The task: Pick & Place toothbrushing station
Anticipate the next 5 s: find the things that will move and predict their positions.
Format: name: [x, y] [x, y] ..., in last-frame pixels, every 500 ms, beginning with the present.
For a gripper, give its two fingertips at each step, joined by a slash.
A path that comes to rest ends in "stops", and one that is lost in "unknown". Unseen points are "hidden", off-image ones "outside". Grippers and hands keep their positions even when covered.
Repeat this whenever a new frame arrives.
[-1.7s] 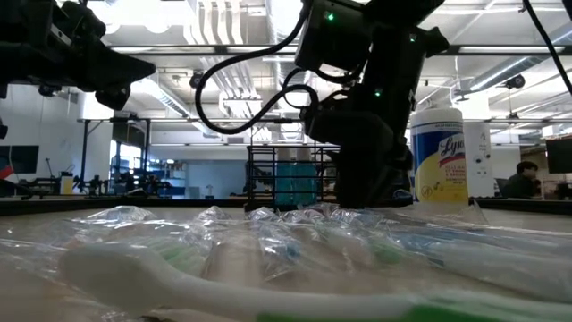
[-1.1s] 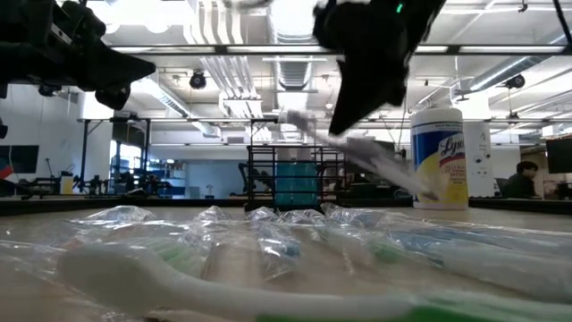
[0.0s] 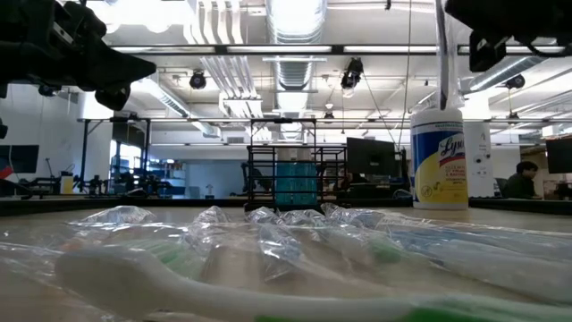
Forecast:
wrapped dark purple toothbrush: [442, 43] [452, 55] [450, 51] [422, 22] [354, 21] [322, 67] [320, 104] [318, 134] [319, 150] stops
robot's left gripper: [154, 75]/[154, 75] [155, 77]/[155, 76] [155, 77]/[154, 76] [156, 79]/[156, 78] [155, 88]/[155, 88] stops
robot's right gripper: [448, 6]/[447, 6] [456, 19]/[456, 19] [457, 17]/[457, 17] outside outside [322, 50]/[322, 50] [324, 85]/[324, 85] [319, 121]/[319, 121] [319, 138]/[319, 138] [320, 118]/[324, 122] [382, 55]/[383, 59]

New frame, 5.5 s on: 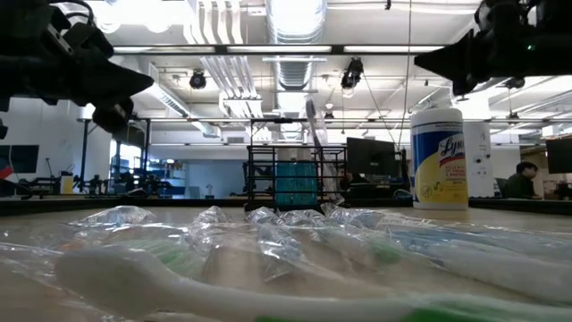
wrapped orange toothbrush: [95, 232] [95, 232] [95, 232] [95, 232] [95, 232] [94, 231] [93, 231] [121, 169] [162, 58] [159, 43] [151, 54]
robot's left gripper: [150, 90]/[149, 89] [144, 119]/[144, 119] [140, 75]/[140, 75] [161, 76]/[164, 69] [137, 160]/[154, 143] [115, 223]/[140, 213] [117, 250]/[131, 250] [164, 177]/[165, 177] [187, 10]/[187, 8] [166, 33]/[165, 31] [153, 33]/[151, 32]
robot's right gripper: [414, 60]/[414, 60] [429, 57]/[429, 57] [429, 63]/[429, 63] [429, 69]/[429, 69] [429, 67]/[429, 68] [429, 71]/[429, 71] [429, 71]/[429, 71] [429, 70]/[429, 70] [430, 70]/[430, 70] [448, 50]/[447, 50] [447, 45]/[447, 45]

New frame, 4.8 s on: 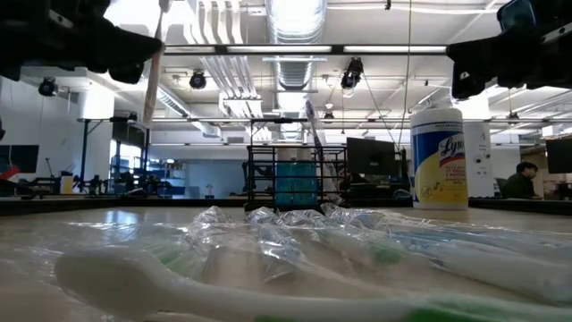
wrapped orange toothbrush: [156, 61] [143, 45] [190, 42] [237, 39] [267, 65] [273, 98] [269, 122] [269, 141] [269, 148] stops
robot's left gripper: [158, 37]/[157, 36] [146, 32]/[145, 31] [150, 21]/[149, 20] outside [272, 54]/[272, 54] [280, 95]/[280, 94] [267, 116]/[267, 116] [274, 141]/[274, 141] [274, 137]/[274, 137] [275, 127]/[273, 125] [231, 76]/[226, 68]
robot's right gripper: [448, 49]/[447, 49] [448, 30]/[448, 31] [442, 31]/[442, 31] [442, 30]/[442, 30] [442, 31]/[441, 32] [442, 32]/[441, 32] [442, 32]/[441, 32] stops

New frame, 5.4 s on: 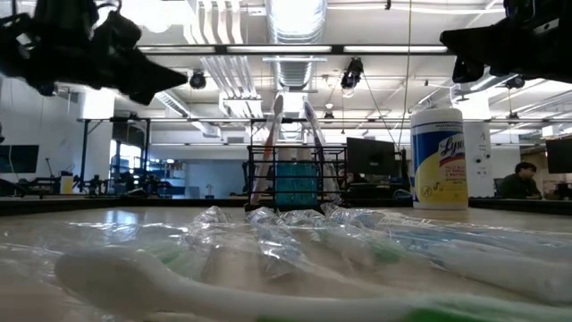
wrapped blue toothbrush: [451, 237] [451, 237] [451, 237] [451, 237] [451, 237] [451, 237] [454, 236] [474, 231] [435, 168] [416, 78] [418, 30]
robot's left gripper: [184, 73]/[184, 73] [168, 102]/[168, 102] [167, 112]/[166, 111] [166, 113]/[166, 113] [164, 121]/[163, 121] [159, 123]/[158, 122] stops
robot's right gripper: [441, 36]/[441, 36] [437, 39]/[437, 40] [423, 73]/[422, 73] [424, 97]/[424, 97] [407, 116]/[407, 117] [378, 192]/[389, 196] [409, 239]/[420, 232] [425, 250]/[427, 244] [385, 167]/[385, 167] [364, 3]/[364, 4] outside

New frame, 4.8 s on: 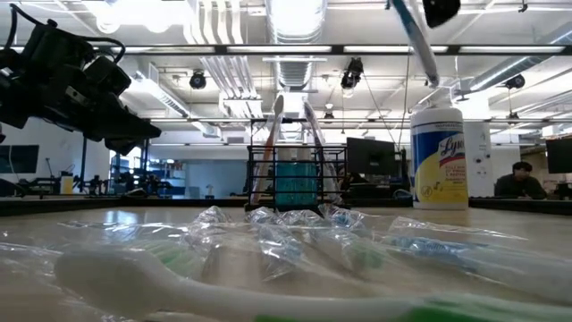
wrapped blue toothbrush: [411, 23] [429, 40] [446, 57] [438, 35] [388, 17] [347, 41] [327, 87] [320, 125] [321, 147] [324, 148] [326, 148]
robot's right gripper: outside [434, 18]/[434, 18] [447, 31]/[447, 31] [445, 30]/[445, 30] outside [337, 12]/[337, 12] [326, 69]/[326, 69] [320, 109]/[320, 109] [319, 133]/[319, 133] [321, 129]/[321, 129] [330, 121]/[333, 125]

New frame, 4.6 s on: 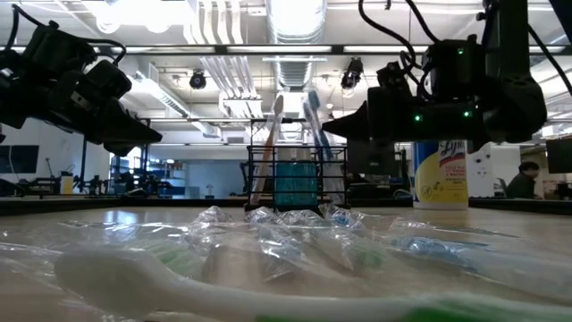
wrapped blue toothbrush: [467, 256] [467, 256] [467, 256] [467, 256] [467, 255] [470, 252] [476, 239] [418, 142] [338, 86] [278, 57] [261, 51]
robot's left gripper: [158, 132]/[157, 132] [158, 132]/[157, 132] [158, 132]/[157, 132] [158, 131]/[157, 131] [158, 131]/[158, 130] [158, 132]/[157, 131] [158, 131]/[157, 131] [158, 132]/[158, 131] [161, 66]/[156, 61] [176, 54]/[158, 37] [219, 41]/[203, 18]
robot's right gripper: [323, 127]/[323, 128] [331, 113]/[334, 118] [341, 83]/[340, 90] [365, 72]/[367, 85] [352, 179]/[363, 190] [380, 245]/[390, 245] [388, 246]/[389, 245] [348, 136]/[348, 137] outside [261, 9]/[262, 10] [238, 3]/[239, 3]

